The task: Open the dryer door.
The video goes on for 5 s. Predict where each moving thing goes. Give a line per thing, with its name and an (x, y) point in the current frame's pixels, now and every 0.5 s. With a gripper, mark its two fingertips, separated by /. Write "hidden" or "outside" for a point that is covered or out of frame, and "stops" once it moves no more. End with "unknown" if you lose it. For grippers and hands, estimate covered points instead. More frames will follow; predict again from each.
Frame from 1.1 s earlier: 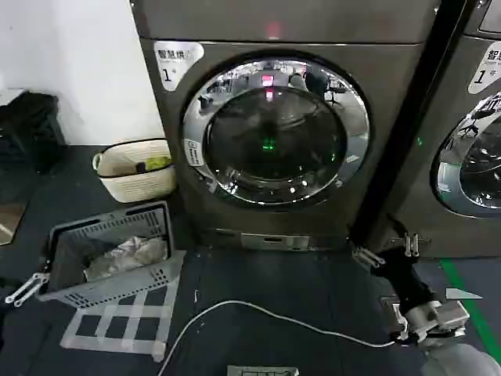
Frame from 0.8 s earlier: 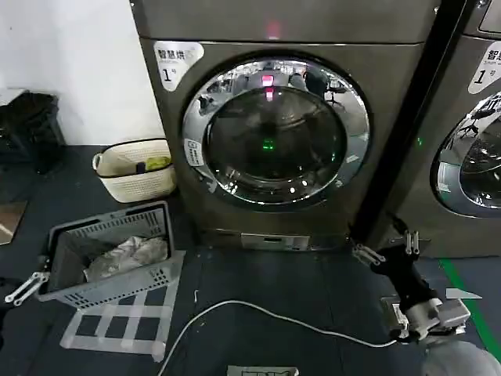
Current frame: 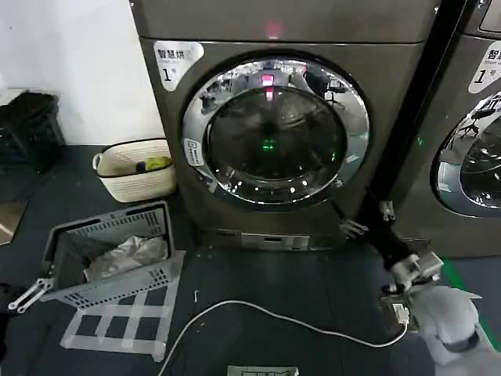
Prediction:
round chrome-rimmed dryer door: (276, 133) (276, 133) (276, 133) (276, 133) (276, 133) (276, 133) (276, 133) (274, 137) (273, 142) (274, 157) (286, 177)
left gripper: (0, 245)/(55, 250) (0, 244)/(54, 249) (0, 247)/(56, 251) (0, 249)/(53, 253) (0, 249)/(54, 254) (0, 251)/(51, 255) (0, 253)/(46, 257) (0, 250)/(48, 254) (0, 248)/(50, 251) (2, 227)/(64, 234) (64, 172)/(115, 189)
right gripper: (330, 201)/(366, 187) (298, 186)/(328, 168) (273, 173)/(298, 157) (246, 167)/(271, 148) (231, 167)/(256, 149) (207, 165)/(231, 148) (194, 162)/(216, 143) (190, 175)/(210, 149) (186, 188)/(204, 156) (200, 222)/(215, 176) (238, 272)/(243, 216)

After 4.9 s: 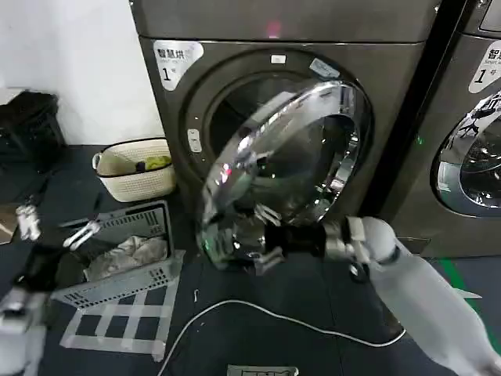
round chrome-rimmed dryer door: (282, 173) (304, 193) (314, 201) (327, 208) (363, 203) (432, 178) (465, 189) stops
left gripper: (48, 178)/(102, 193) (128, 150)/(167, 172) (231, 143)/(267, 180) (280, 143)/(308, 183) (326, 144)/(350, 186) (368, 147)/(394, 191) (394, 149)/(417, 186) (387, 181)/(389, 219) (280, 204)/(268, 231) (152, 229)/(129, 240) (120, 247)/(92, 267)
right gripper: (228, 265)/(233, 210) (276, 302)/(283, 242) (349, 276)/(370, 228) outside outside outside outside outside outside outside outside

